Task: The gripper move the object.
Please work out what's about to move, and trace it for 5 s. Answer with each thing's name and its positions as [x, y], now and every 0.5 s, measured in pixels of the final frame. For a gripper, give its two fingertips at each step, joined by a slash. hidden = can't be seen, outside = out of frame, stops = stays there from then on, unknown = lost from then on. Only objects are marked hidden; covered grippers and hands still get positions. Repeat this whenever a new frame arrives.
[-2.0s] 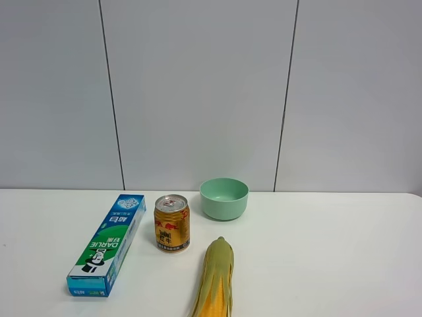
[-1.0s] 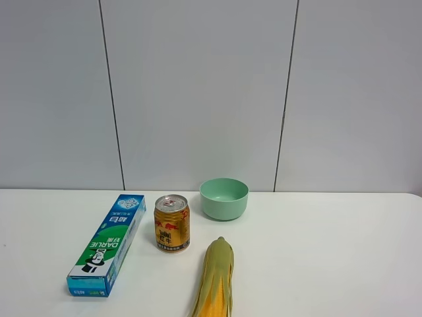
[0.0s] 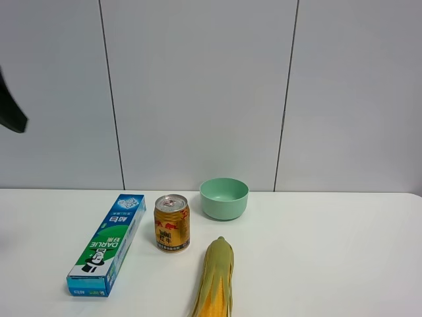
blue and green Darlie toothpaste box: [109, 244] [109, 244] [109, 244] [109, 244] [109, 244] [109, 244] [109, 244] [108, 243] [100, 212] [91, 168] [162, 142]
black robot gripper: [0, 140]/[23, 132] [48, 183]/[102, 177] [65, 204]/[122, 202] [71, 221]/[126, 221] [76, 233]/[129, 235] [81, 243]/[132, 248] [86, 250]/[134, 256] [90, 246]/[124, 254] [78, 215]/[116, 222] [71, 171]/[117, 173] [138, 144]/[191, 145]

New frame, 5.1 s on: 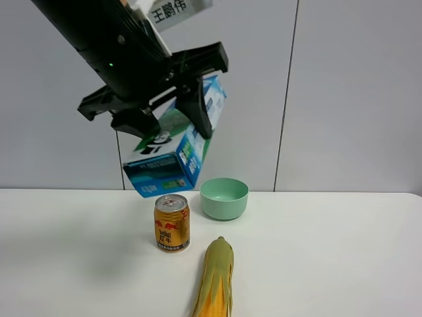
blue and green Darlie toothpaste box: [179, 136] [260, 184] [275, 218] [288, 251] [274, 256] [279, 253] [291, 260] stops
black robot gripper: [154, 137]/[208, 138] [233, 182]/[292, 177] [251, 220]/[302, 218] [268, 257]/[310, 258] [256, 262]/[295, 264] [260, 261]/[301, 259] [267, 244]/[316, 233] [247, 189]/[296, 182] [157, 156]/[198, 158] [105, 162]/[146, 163] outside

